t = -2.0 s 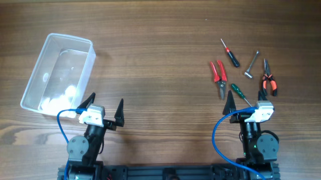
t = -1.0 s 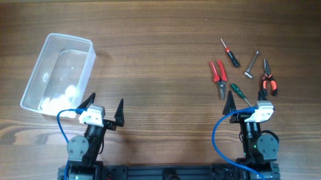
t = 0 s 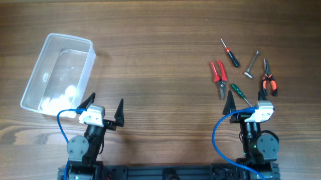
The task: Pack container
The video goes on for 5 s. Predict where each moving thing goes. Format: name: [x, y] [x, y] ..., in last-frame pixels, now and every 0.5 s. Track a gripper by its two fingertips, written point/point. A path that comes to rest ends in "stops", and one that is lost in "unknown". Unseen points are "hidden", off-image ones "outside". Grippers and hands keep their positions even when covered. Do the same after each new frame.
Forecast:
clear plastic container: [59, 75] [59, 75] [59, 75] [59, 75] [59, 75] [59, 75] [59, 75] [61, 69] [59, 68] [69, 61] [115, 55]
robot's left gripper: [95, 93]/[121, 99] [95, 93]/[122, 99] [92, 94]/[115, 94] [68, 88]/[93, 73] [46, 109]/[59, 82] [39, 114]/[43, 88] [48, 118]/[54, 97] [50, 110]/[51, 107] [51, 106]/[51, 106] [49, 96]/[49, 95] [84, 78]/[85, 78]
robot's right gripper: [230, 91]/[257, 91] [230, 91]/[258, 91] [227, 90]/[250, 91] [216, 78]/[240, 78] [216, 80]/[241, 83] [216, 73]/[241, 76] [217, 73]/[241, 75] [218, 73]/[240, 75] [218, 73]/[240, 75] [219, 71]/[240, 73] [231, 62]/[257, 68]

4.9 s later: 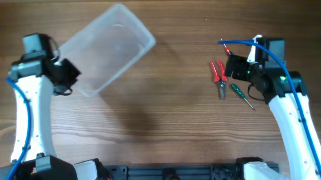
clear plastic container: [104, 50] [157, 75] [159, 76] [161, 77] stops
robot's left gripper: [74, 79]/[74, 79] [114, 77]/[114, 77] [120, 78]/[121, 78] [119, 81]/[126, 81] [115, 81]/[131, 80] [80, 70]/[107, 64] [49, 85]/[75, 70] [50, 86]/[76, 71] stops
robot's right gripper: [228, 63]/[254, 68] [233, 63]/[259, 70] [232, 65]/[259, 72] [232, 66]/[259, 72] [232, 67]/[259, 72] [239, 72]/[269, 80] [220, 66]/[244, 69] [214, 70]/[236, 73] [218, 68]/[239, 73] [221, 67]/[242, 71] [221, 72]/[240, 74]

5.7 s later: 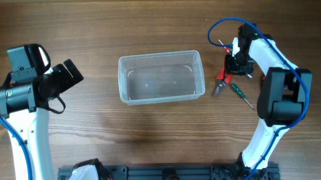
red-handled snips: [224, 78] [225, 81] [212, 69] [191, 64] [173, 82] [168, 88] [165, 90] stops
robot's right gripper: [228, 73]/[232, 73] [229, 73]/[231, 74] [221, 47]/[223, 47] [169, 65]/[170, 62] [164, 81]/[165, 79] [163, 80]/[164, 77] [162, 79]/[163, 77] [158, 85]/[165, 69] [221, 33]/[249, 21] [239, 54]/[261, 46] [228, 60]/[246, 51]

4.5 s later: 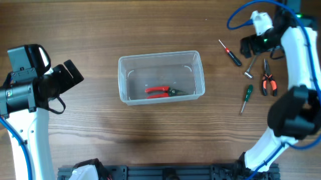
black and red screwdriver: [231, 55] [231, 55] [231, 55] [231, 55] [231, 55] [231, 55] [230, 56] [204, 57] [168, 65] [158, 89] [157, 92]
robot's right gripper: [240, 52]/[263, 45] [228, 60]/[246, 51] [224, 56]/[240, 44] [221, 62]/[236, 51] [225, 59]/[233, 53] [227, 57]/[231, 55] [228, 56]/[230, 55] [218, 38]/[221, 36] [162, 74]/[162, 71] [162, 90]/[162, 84] [158, 80]/[163, 70]

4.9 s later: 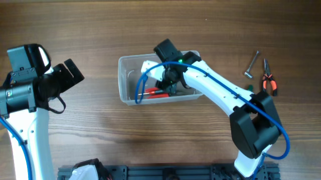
metal socket wrench: [252, 66] [252, 66] [252, 66] [252, 66] [252, 66] [251, 65] [250, 64] [248, 62] hidden [155, 73] [151, 80]
robot's right gripper: [159, 86]/[162, 77] [227, 23]/[256, 28] [242, 52]/[261, 65] [239, 53]/[258, 66] [237, 60]/[254, 72] [241, 63]/[249, 69] [245, 66]/[245, 66] [243, 65]/[244, 65] [199, 45]/[199, 45] [161, 77]/[161, 77] [156, 83]/[156, 75]

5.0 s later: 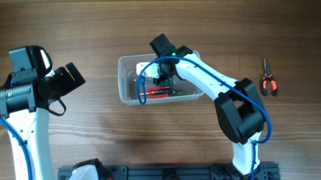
orange and black pliers: [269, 80] [269, 80] [269, 80] [269, 80] [269, 80] [268, 79] [268, 79] [266, 78] [265, 77] [260, 71] [250, 60]
robot's right gripper: [156, 83]/[156, 75] [159, 74]/[168, 58] [246, 50]/[271, 59] [255, 76]/[276, 88] [250, 80]/[270, 90] [251, 78]/[272, 83] [250, 80]/[268, 83] [253, 81]/[262, 82] [256, 81]/[258, 82] [256, 81]/[257, 82] [240, 63]/[242, 63]

